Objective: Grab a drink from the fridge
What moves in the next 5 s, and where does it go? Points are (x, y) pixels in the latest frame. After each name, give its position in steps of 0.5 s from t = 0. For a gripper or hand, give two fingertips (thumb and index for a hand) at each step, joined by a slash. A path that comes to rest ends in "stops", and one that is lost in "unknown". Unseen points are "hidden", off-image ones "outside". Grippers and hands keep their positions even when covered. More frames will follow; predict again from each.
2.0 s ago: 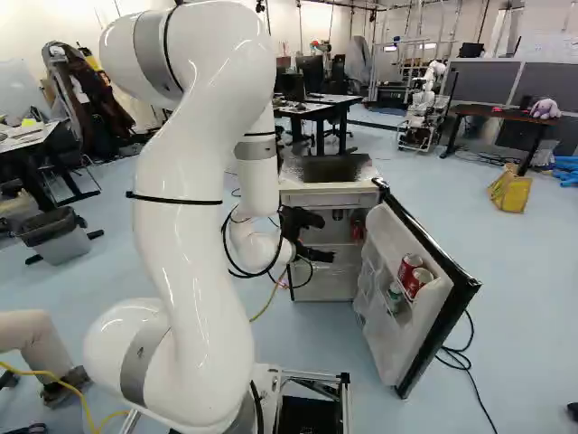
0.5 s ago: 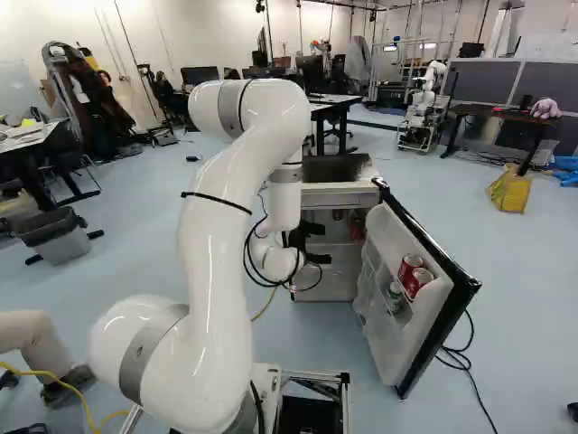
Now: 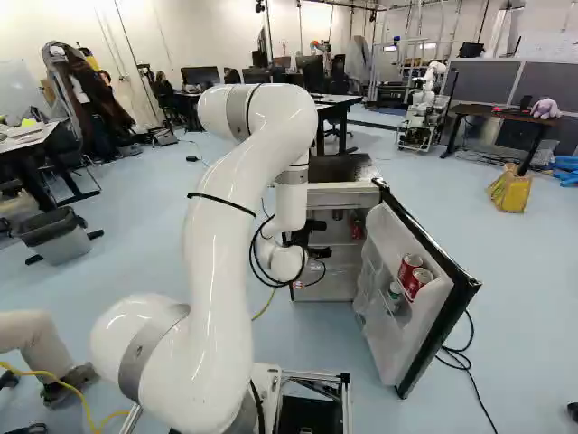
black robot gripper: (326, 226)/(331, 253) (331, 225)/(337, 250) (334, 223)/(339, 247) (336, 220)/(341, 244) (339, 218)/(343, 241) (340, 219)/(346, 242) (342, 221)/(349, 243) (344, 228)/(351, 249) (345, 233)/(353, 252) stops

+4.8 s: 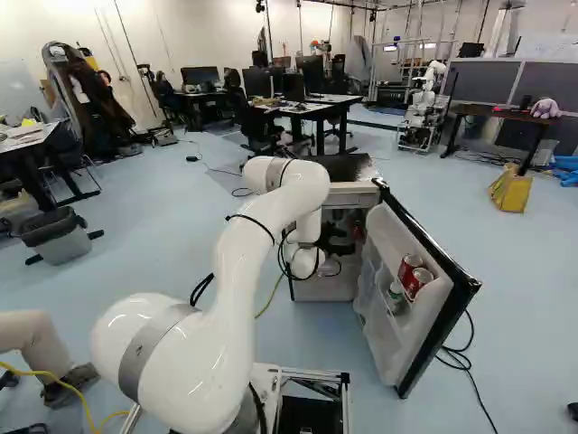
black robot gripper: (347, 234)/(355, 250) (347, 233)/(355, 249) (347, 233)/(353, 246) (346, 233)/(352, 245) (344, 233)/(352, 244) (343, 232)/(351, 242) (343, 231)/(352, 241) (344, 231)/(354, 241) (346, 230)/(356, 240) stops
human hand on the right: outside outside outside (0, 329)/(3, 337) (2, 330)/(15, 338) (4, 331)/(25, 338) stops

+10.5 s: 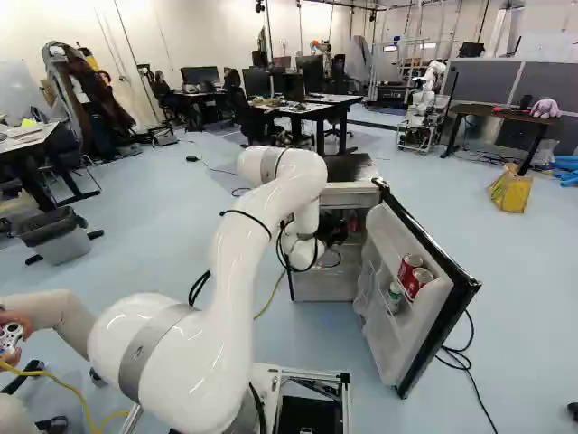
red soda can: (341, 229) (334, 231) (326, 230) (318, 230) (310, 229) (305, 226) (306, 221) (308, 214) (309, 204) (309, 193) (308, 184)
black robot gripper: (335, 225)/(347, 234) (328, 227)/(340, 236) (320, 226)/(333, 235) (312, 225)/(326, 234) (304, 224)/(318, 234) (299, 221)/(313, 231) (299, 216)/(314, 226) (302, 208)/(317, 218) (302, 198)/(318, 207) (302, 188)/(318, 197) (301, 179)/(317, 188)

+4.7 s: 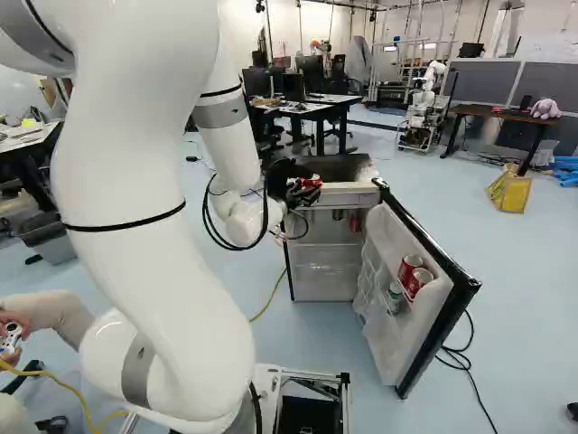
red soda can: (310, 190) (307, 181) (304, 172) (302, 165) (301, 166) (302, 166) stops
black robot gripper: (303, 184)/(319, 193) (299, 176)/(316, 184) (296, 168)/(313, 174) (293, 161)/(311, 167) (293, 162)/(310, 168) (294, 162)/(311, 168) (296, 161)/(313, 167) (297, 161)/(315, 166) (298, 162)/(315, 167) (296, 161)/(318, 167) (291, 160)/(324, 166)

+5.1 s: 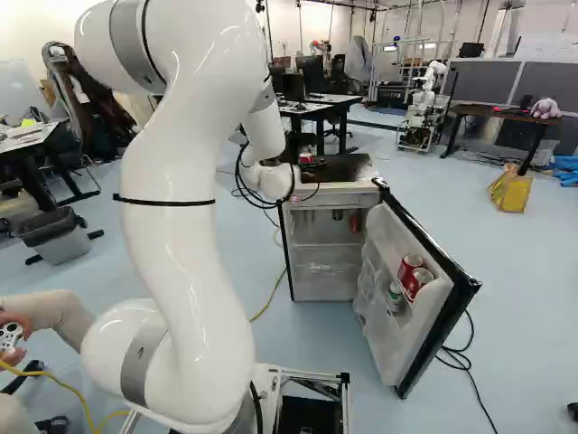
black robot gripper: (290, 159)/(325, 165) (288, 158)/(325, 167) (298, 157)/(330, 174) (321, 155)/(341, 186) (344, 153)/(352, 198) (366, 148)/(366, 203) (387, 137)/(386, 196) (407, 130)/(398, 195) (428, 127)/(408, 199) (450, 127)/(416, 206) (471, 128)/(422, 211)

